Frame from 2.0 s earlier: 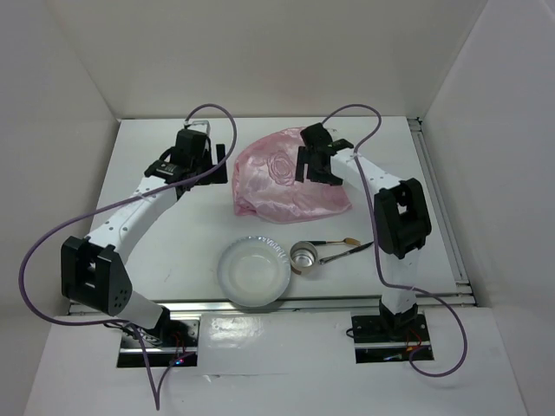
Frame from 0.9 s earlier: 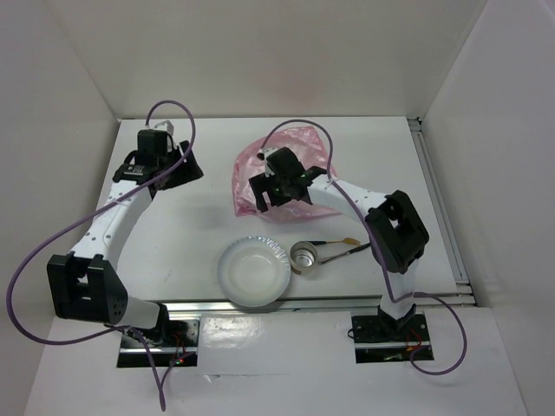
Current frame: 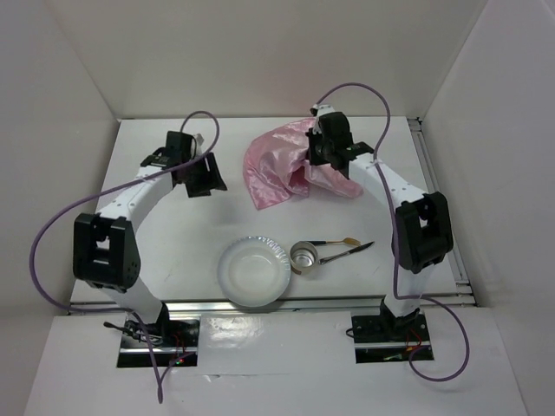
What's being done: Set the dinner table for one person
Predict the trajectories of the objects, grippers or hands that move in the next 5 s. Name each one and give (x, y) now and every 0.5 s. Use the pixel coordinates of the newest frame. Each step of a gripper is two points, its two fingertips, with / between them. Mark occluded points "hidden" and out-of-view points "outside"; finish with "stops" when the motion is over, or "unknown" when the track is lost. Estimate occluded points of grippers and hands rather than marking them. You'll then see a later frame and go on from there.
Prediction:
pink satin placemat: (297, 165) (301, 164) (304, 165) (305, 166) (307, 166) (308, 166) (309, 166) (309, 166) (313, 169) stops
robot's left gripper: (211, 194)/(226, 188) (250, 207)/(266, 202) (254, 208)/(269, 202) (249, 187)/(249, 187) (234, 175)/(246, 169) (256, 206)/(271, 202) (265, 201)/(265, 201) (227, 163)/(227, 163) (293, 195)/(307, 194) (297, 199)/(313, 199) (305, 187)/(316, 186)
robot's right gripper: (308, 156)/(308, 156) (314, 157)/(314, 157) (319, 157)/(319, 157) (322, 155)/(322, 155) (322, 156)/(322, 156) (323, 157)/(323, 157) stops

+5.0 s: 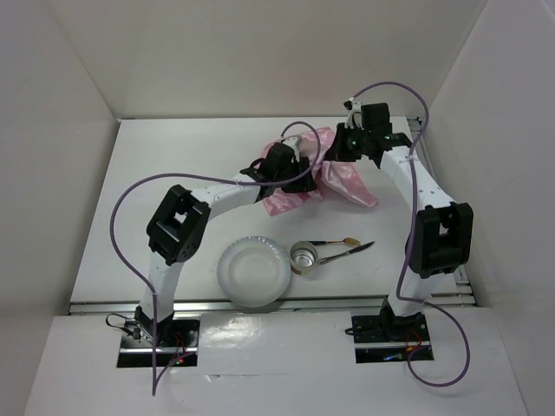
pink satin placemat: (316, 170) (311, 167) (282, 150) (282, 177) (282, 191) (282, 191) (283, 191) (284, 187) (285, 156) (281, 165) (281, 165)
robot's left gripper: (305, 187)/(316, 186) (292, 169)/(292, 169) (229, 134)/(251, 135) (185, 169)/(190, 167) (193, 221)/(214, 210) (205, 220)/(220, 211) (213, 215)/(214, 214) (214, 203)/(214, 203) (194, 139)/(220, 131) (187, 206)/(208, 200) (192, 210)/(206, 199)
robot's right gripper: (327, 157)/(327, 157) (325, 158)/(325, 158) (310, 156)/(310, 156) (285, 177)/(302, 171) (355, 206)/(368, 218) (363, 217)/(375, 232) (361, 226)/(369, 238) (364, 225)/(364, 225) (364, 169)/(364, 169) (356, 187)/(356, 187) (355, 189)/(355, 189)

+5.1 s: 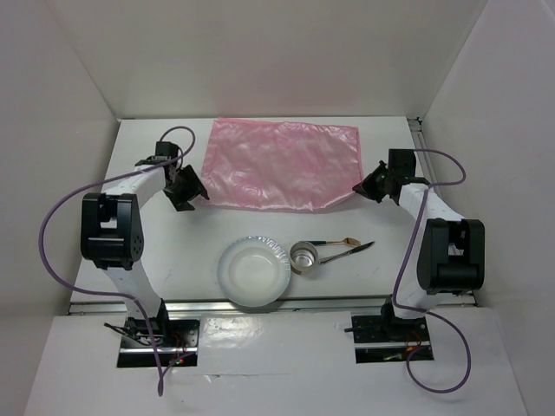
pink satin placemat: (281, 165) (281, 165) (279, 169) (274, 179) stops
metal cup: (304, 257) (304, 257) (304, 257) (304, 257) (304, 257) (304, 257) (304, 257) (304, 258) (306, 258) (309, 226) (324, 159)
robot's left gripper: (193, 208)/(207, 198) (197, 206)/(204, 201) (195, 201)/(195, 201) (190, 222)/(190, 222) (190, 223)/(190, 223) (175, 232)/(195, 219) (179, 212)/(200, 201) (194, 243)/(218, 235) (196, 244)/(220, 235) (197, 240)/(221, 231) (200, 239)/(223, 232)
robot's right gripper: (355, 189)/(355, 189) (355, 189)/(355, 189) (354, 207)/(354, 207) (355, 214)/(355, 214) (358, 217)/(358, 217) (355, 213)/(373, 231) (329, 201)/(354, 210) (302, 249)/(327, 249) (312, 260)/(323, 260) (317, 217)/(318, 217) (338, 160)/(338, 160)

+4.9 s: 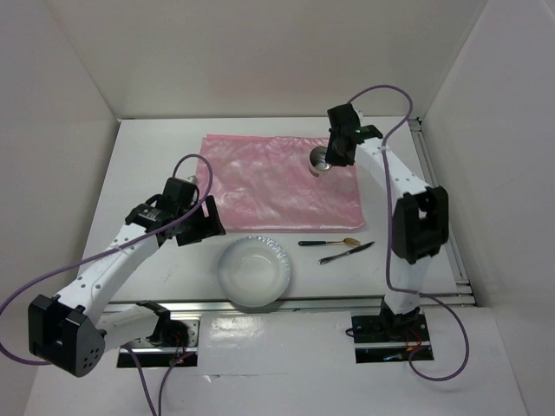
white plate: (254, 271) (254, 271) (254, 271) (254, 271) (254, 271) (254, 270) (254, 261) (257, 238) (267, 197) (279, 178) (281, 178)
metal cup: (321, 161) (334, 150) stops
robot's left gripper: (201, 239)/(224, 231) (200, 239)/(224, 232) (203, 250)/(229, 243) (205, 270)/(230, 260) (216, 276)/(236, 266) (227, 274)/(234, 271) (228, 261)/(232, 259) (230, 236)/(234, 235) (240, 190)/(243, 189) (256, 176)/(259, 174) (259, 177)/(261, 175)
robot's right gripper: (333, 163)/(334, 163) (345, 153)/(346, 153) (333, 150)/(354, 156) (342, 121)/(368, 131) (345, 122)/(373, 131) (343, 124)/(370, 133) (342, 124)/(369, 133) (343, 123)/(370, 133) (347, 122)/(375, 132) (352, 132)/(381, 142) (353, 137)/(382, 147)

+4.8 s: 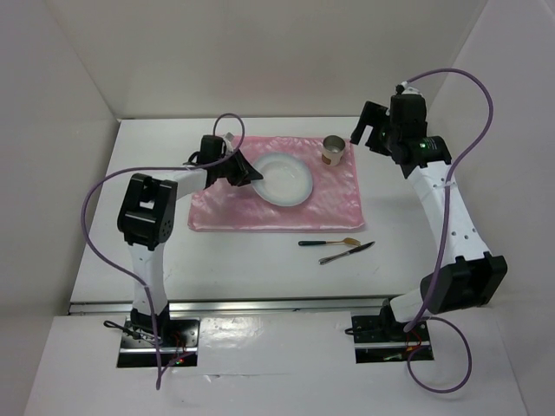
gold fork with dark handle: (330, 243) (330, 243) (330, 243) (330, 243) (330, 243) (330, 242) (329, 239) (330, 240) (293, 212) (239, 175) (226, 177)
robot's left gripper: (259, 178)/(261, 176) (256, 176)/(262, 172) (239, 173)/(257, 162) (288, 176)/(307, 184) (309, 232)/(322, 246) (309, 234)/(319, 248) (313, 240)/(316, 244) (314, 244)/(316, 247) (283, 221)/(285, 223) (225, 186)/(229, 186) (224, 190)/(227, 190)
robot's right gripper: (353, 135)/(382, 145) (352, 139)/(381, 148) (354, 140)/(384, 149) (364, 152)/(393, 163) (380, 162)/(409, 178) (379, 163)/(408, 179) (380, 163)/(409, 179) (380, 162)/(410, 178) (383, 161)/(413, 177) (381, 162)/(410, 177) (378, 164)/(408, 178)

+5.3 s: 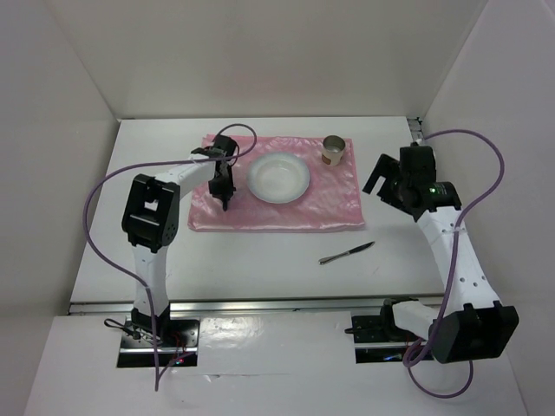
silver table knife: (347, 253) (347, 253) (347, 253) (347, 253) (348, 253) (359, 247) (353, 211) (335, 196) (333, 191) stops
robot's left gripper: (224, 198)/(227, 198) (216, 199)/(234, 197) (213, 174)/(234, 173) (217, 190)/(239, 190) stops
robot's right gripper: (367, 188)/(394, 202) (342, 238)/(363, 253) (333, 253)/(349, 267) (329, 255)/(342, 267) (334, 257)/(341, 263) (349, 255)/(351, 258) (347, 216)/(350, 217) (334, 207)/(337, 207) (334, 202)/(337, 202) (332, 201)/(336, 201) (325, 188)/(349, 190)

